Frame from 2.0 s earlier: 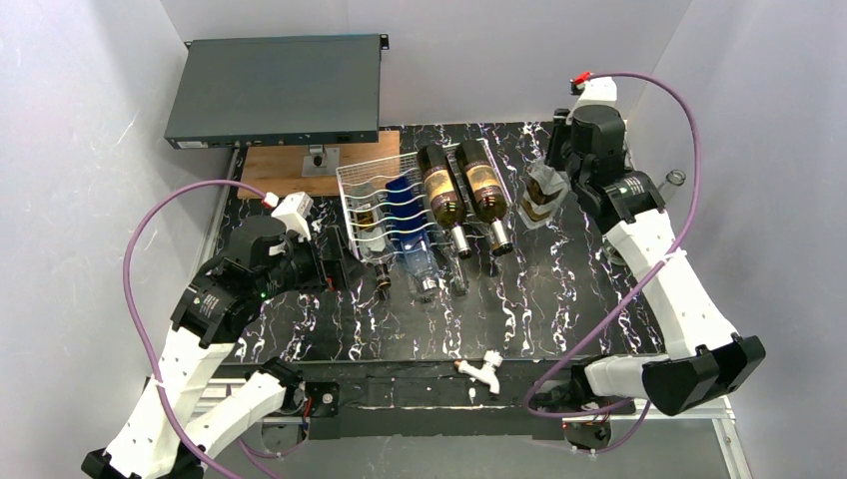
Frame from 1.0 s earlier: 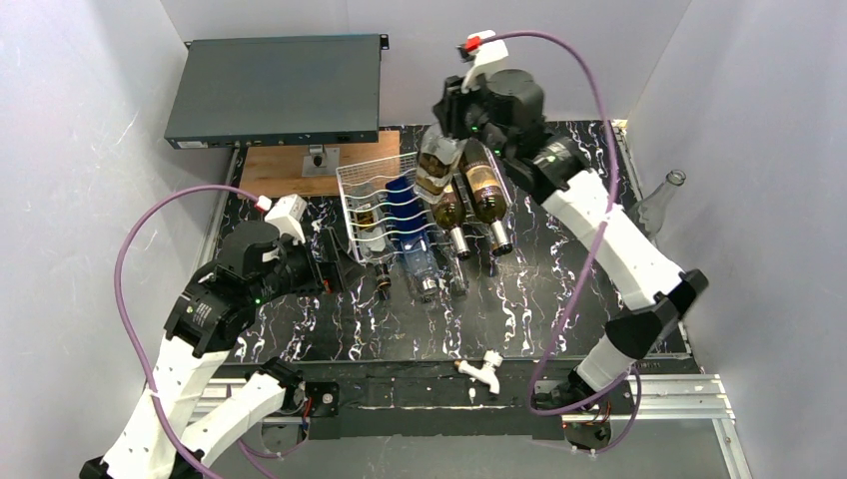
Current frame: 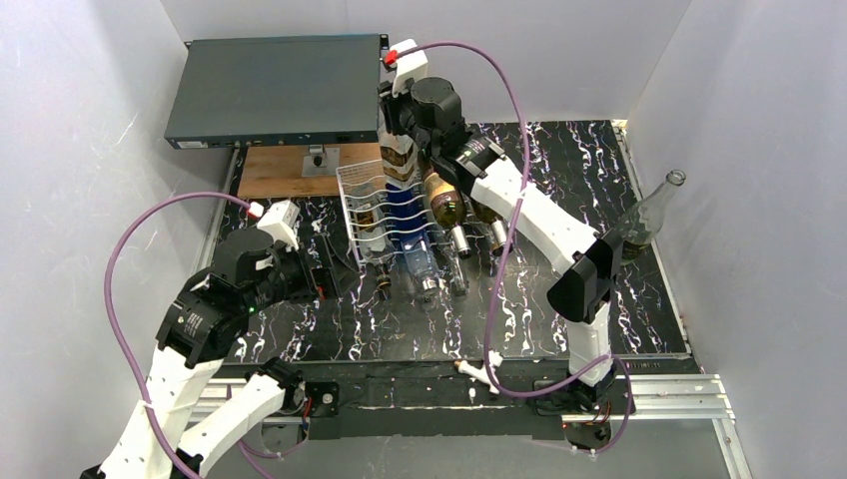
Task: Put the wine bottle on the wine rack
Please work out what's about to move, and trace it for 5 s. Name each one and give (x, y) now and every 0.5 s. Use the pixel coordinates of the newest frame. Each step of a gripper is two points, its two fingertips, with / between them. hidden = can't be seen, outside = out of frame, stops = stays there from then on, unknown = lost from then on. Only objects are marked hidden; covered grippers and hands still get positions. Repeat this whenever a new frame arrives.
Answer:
square clear bottle with black and gold label: (397, 153) (394, 161) (397, 172) (404, 187) (407, 201) (411, 240) (395, 299) (390, 344) (386, 372) stops
robot's left gripper: (322, 274)/(358, 275) (320, 274)/(356, 276) (321, 270)/(357, 273) (325, 268)/(361, 270) (327, 267)/(363, 270) (327, 267)/(363, 270) (329, 270)/(365, 273) (353, 302)/(385, 301) (357, 339)/(392, 336) (374, 351)/(412, 354) (377, 352)/(409, 357)
robot's right gripper: (381, 100)/(395, 94) (369, 115)/(382, 107) (385, 147)/(399, 139) (405, 188)/(419, 180) (416, 207)/(429, 200) (423, 231)/(423, 231) (414, 241)/(414, 241) (397, 257)/(422, 245) (406, 263)/(444, 249) (443, 226)/(486, 221) (459, 229)/(502, 223)

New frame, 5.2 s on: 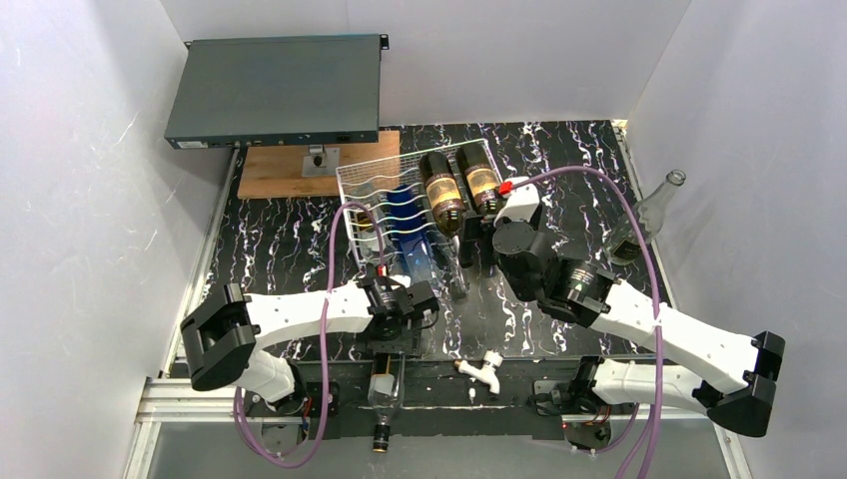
square clear bottle with black and gold label: (386, 372) (385, 373) (396, 324) (413, 237) (412, 218) (412, 219) (412, 221) (411, 221) (408, 215) (404, 206) (401, 197)
robot's left gripper: (376, 352)/(408, 357) (383, 351)/(407, 358) (397, 323)/(421, 331) (385, 253)/(410, 252) (410, 198)/(434, 195) (402, 193)/(425, 191) (403, 195)/(425, 192) (403, 198)/(426, 195) (404, 202)/(426, 199) (378, 207)/(414, 201) (357, 214)/(393, 213)
robot's right gripper: (459, 230)/(503, 224) (464, 230)/(508, 224) (467, 229)/(511, 222) (473, 229)/(517, 223) (479, 230)/(524, 225) (479, 234)/(523, 230) (418, 272)/(455, 260) (411, 274)/(432, 268) (414, 275)/(426, 273) (411, 274)/(423, 272) (410, 261)/(422, 260)

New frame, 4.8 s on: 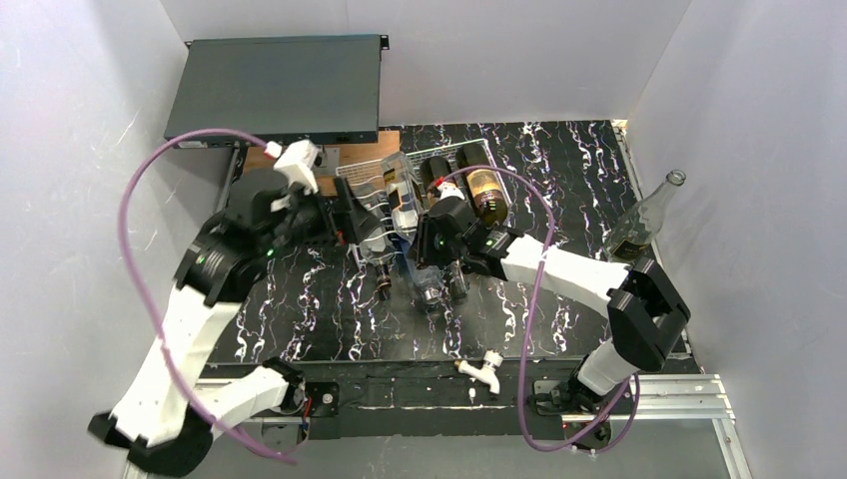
robot's left gripper: (342, 219)/(378, 221) (313, 252)/(349, 255) (314, 251)/(351, 254) (317, 249)/(354, 252) (322, 245)/(359, 248) (319, 246)/(355, 250) (315, 252)/(351, 256) stops
robot's right gripper: (408, 254)/(419, 254) (405, 248)/(416, 249) (393, 253)/(421, 252) (402, 269)/(436, 260) (428, 323)/(458, 309) (422, 304)/(444, 295) (422, 297)/(436, 291) (409, 290)/(430, 280) (403, 289)/(436, 273) (406, 237)/(448, 218) (525, 160)/(571, 164)

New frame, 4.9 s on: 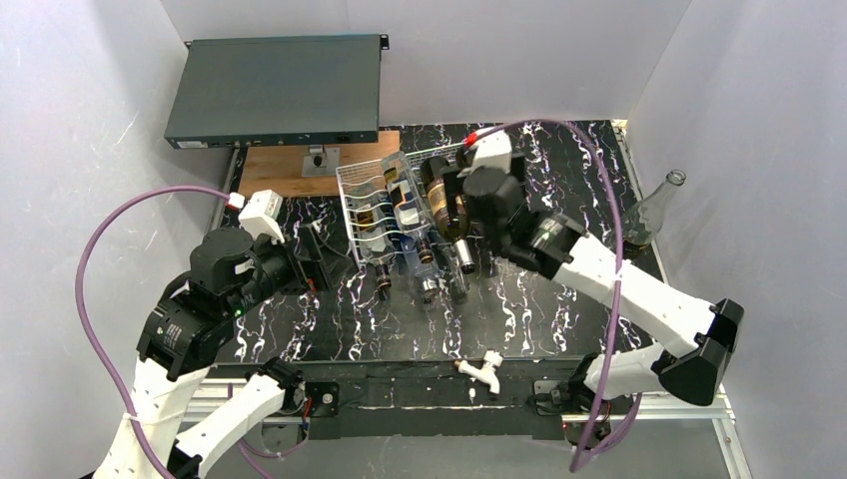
round clear glass wine bottle: (639, 224) (639, 224) (639, 224) (639, 224) (639, 224) (639, 224) (633, 218) (597, 216) (569, 192) (532, 165) (432, 179)
robot's left gripper: (314, 257)/(350, 260) (316, 258)/(352, 261) (319, 259)/(355, 263) (328, 257)/(363, 262) (333, 253)/(367, 259) (335, 251)/(370, 256) (336, 251)/(370, 256) (335, 252)/(369, 256) (335, 252)/(369, 256) (334, 252)/(367, 255) (319, 258)/(354, 261)
robot's right gripper: (454, 188)/(500, 180) (587, 152)/(633, 167) (644, 173)/(684, 199) (668, 182)/(704, 211) (653, 174)/(681, 195) (653, 173)/(677, 187) (644, 171)/(660, 178) (596, 165)/(614, 169) (579, 135)/(597, 137) (509, 89)/(526, 87) (353, 126)/(366, 117)

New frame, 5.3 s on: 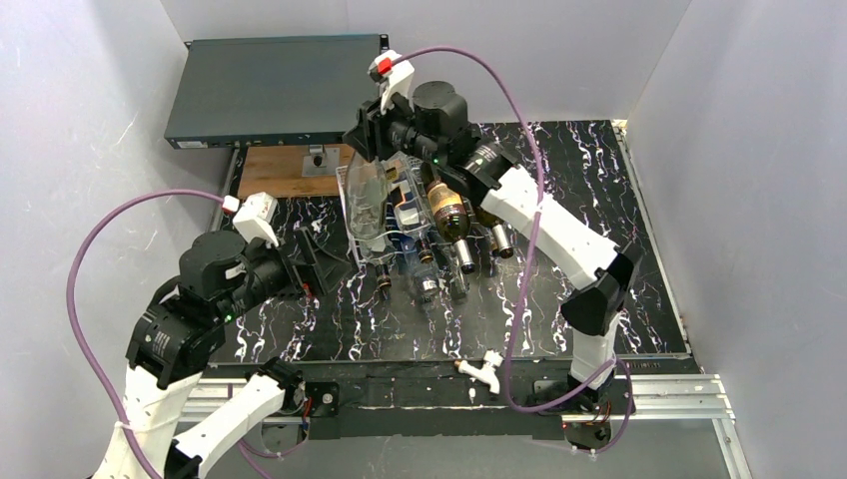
round clear glass wine bottle: (367, 191) (366, 182) (361, 181) (355, 182) (363, 201) (369, 214) stops
robot's left gripper: (314, 263)/(349, 265) (308, 268)/(344, 271) (306, 268)/(341, 271) (302, 270)/(338, 272) (279, 271)/(317, 268) (308, 273)/(342, 261) (311, 272)/(340, 259) (361, 277)/(370, 242) (363, 247)/(356, 207) (324, 244)/(342, 218) (341, 255)/(356, 223)
robot's right gripper: (344, 133)/(358, 124) (340, 128)/(353, 117) (324, 129)/(337, 117) (310, 144)/(321, 129) (338, 202)/(343, 183) (352, 250)/(351, 232) (353, 201)/(363, 185) (360, 188)/(373, 175) (365, 190)/(378, 178) (364, 203)/(376, 188) (363, 210)/(373, 194)

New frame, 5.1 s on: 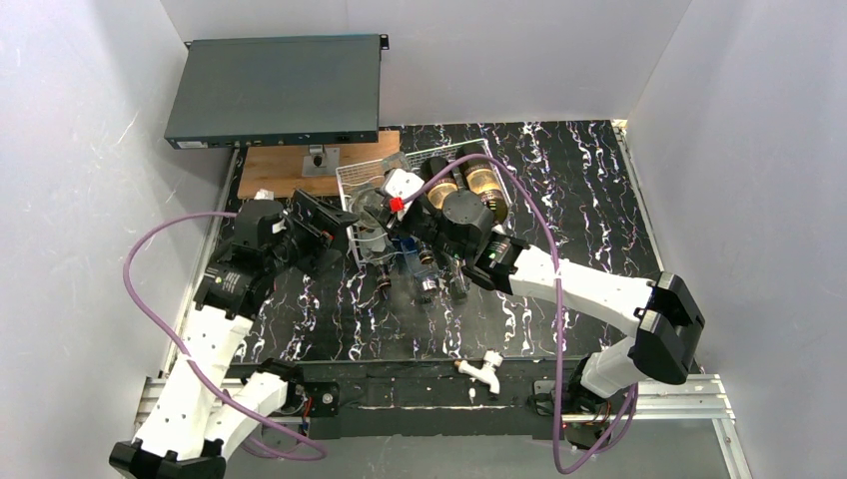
round clear glass wine bottle: (373, 212) (372, 212) (371, 213) (370, 215) (369, 220) (368, 225) (369, 237) (371, 242) (372, 247) (371, 242) (371, 233)
robot's left gripper: (340, 248)/(357, 218) (357, 252)/(359, 210) (366, 233)/(364, 190) (374, 234)/(381, 192) (385, 236)/(395, 198) (386, 236)/(393, 203) (387, 245)/(396, 215) (384, 251)/(396, 224) (375, 258)/(392, 237) (371, 263)/(394, 249) (363, 247)/(390, 235)
robot's right gripper: (363, 209)/(373, 193) (363, 212)/(372, 195) (362, 214)/(371, 197) (360, 216)/(369, 199) (357, 219)/(365, 201) (354, 228)/(362, 209) (354, 269)/(372, 227) (367, 274)/(388, 234) (411, 209)/(453, 188) (459, 195)/(502, 182) (437, 216)/(474, 202)

